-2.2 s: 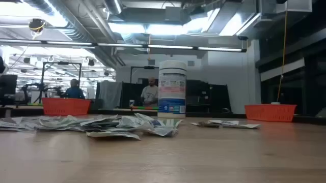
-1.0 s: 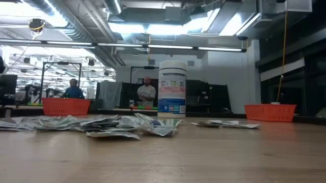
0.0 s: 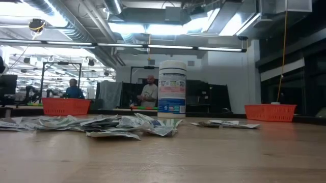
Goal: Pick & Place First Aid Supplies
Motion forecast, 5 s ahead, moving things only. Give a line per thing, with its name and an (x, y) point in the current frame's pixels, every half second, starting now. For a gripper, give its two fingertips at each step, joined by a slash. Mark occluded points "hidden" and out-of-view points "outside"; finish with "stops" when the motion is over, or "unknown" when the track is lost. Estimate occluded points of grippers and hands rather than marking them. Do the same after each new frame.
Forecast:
white first aid packet: (223, 123) (223, 123) (223, 123) (223, 123) (223, 123) (223, 123) (223, 123) (221, 122) (217, 120) (216, 124) (214, 124)
white first aid packet: (207, 125) (207, 125) (207, 125) (207, 125) (207, 125) (207, 125) (206, 124) (204, 124) (200, 124) stops
white first aid packet: (210, 124) (210, 124) (210, 124) (210, 124) (210, 124) (210, 124) (209, 124) (207, 124) (203, 125) stops
robot's right gripper: outside outside (238, 38)/(234, 42) (227, 88)/(225, 88) (223, 111)/(221, 106) (222, 123)/(222, 117) (222, 125)/(223, 122) (220, 118)/(220, 117) (217, 121)/(217, 121) (214, 122)/(214, 120) (213, 121)/(213, 119)

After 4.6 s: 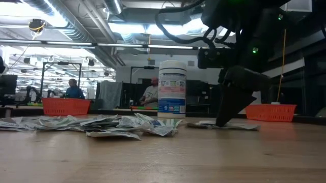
white first aid packet: (214, 124) (214, 124) (213, 117) (209, 89) (211, 63) (223, 62) (237, 71) (251, 76) (260, 85) (263, 91) (263, 94)
robot's right gripper: (213, 121)/(213, 119) (213, 120)/(213, 120) (212, 115)/(212, 115) (210, 78)/(210, 78) (214, 50)/(214, 50) (225, 58)/(225, 58) (239, 70)/(239, 70) (253, 75)/(254, 75) (259, 86)/(259, 86) (261, 93)/(261, 93) (261, 94)/(262, 93)

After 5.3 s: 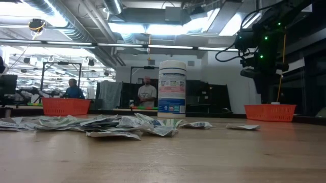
white first aid packet: (243, 127) (243, 127) (243, 127) (243, 127) (243, 127) (243, 127) (243, 127) (243, 127) (243, 127) (238, 127) (237, 121)
robot's right gripper: (259, 94)/(264, 93) (247, 87)/(253, 86) (235, 78)/(240, 79) (226, 70)/(230, 72) (232, 58)/(234, 63) (239, 55)/(236, 62) (251, 82)/(244, 83) (258, 116)/(251, 111) (255, 128)/(248, 122) (247, 125)/(246, 125) (249, 122)/(249, 122)

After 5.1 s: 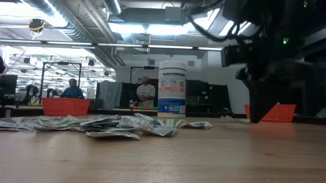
white first aid packet: (236, 119) (227, 91) (218, 62) (218, 47) (229, 53) (241, 58) (258, 68) (266, 89) hidden hidden hidden
robot's right gripper: (247, 117)/(247, 117) (240, 78)/(240, 78) (227, 48)/(227, 48) (218, 45)/(218, 45) (231, 63)/(231, 63) (248, 60)/(248, 60) (264, 70)/(264, 70) (268, 93)/(269, 93) (267, 95)/(268, 95) (265, 95)/(270, 94) (247, 91)/(252, 93)

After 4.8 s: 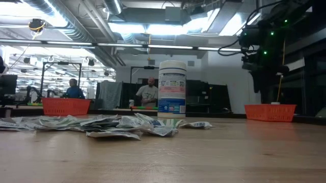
white first aid packet: (196, 125) (196, 125) (196, 125) (196, 125) (196, 125) (196, 125) (196, 125) (196, 125) (193, 124) (193, 120) (196, 102)
robot's right gripper: (255, 93)/(260, 94) (239, 87)/(243, 89) (225, 74)/(227, 77) (211, 58)/(210, 63) (210, 71)/(208, 73) (200, 76)/(197, 77) (198, 107)/(194, 102) (186, 123)/(186, 118) (187, 122)/(187, 121) (191, 121)/(191, 121) (195, 88)/(195, 88)

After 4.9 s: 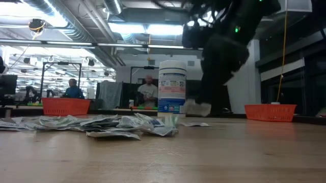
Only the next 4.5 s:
white first aid packet: (197, 108) (194, 77) (196, 74) (198, 72) (219, 78) (240, 84) hidden hidden hidden hidden
robot's right gripper: (194, 95)/(194, 95) (194, 62)/(194, 62) (194, 57)/(194, 57) (202, 66)/(202, 66) (220, 73)/(221, 73) (241, 81)/(241, 81) (258, 84)/(258, 84) (259, 84)/(260, 84) (255, 86)/(261, 84) (241, 82)/(246, 82)

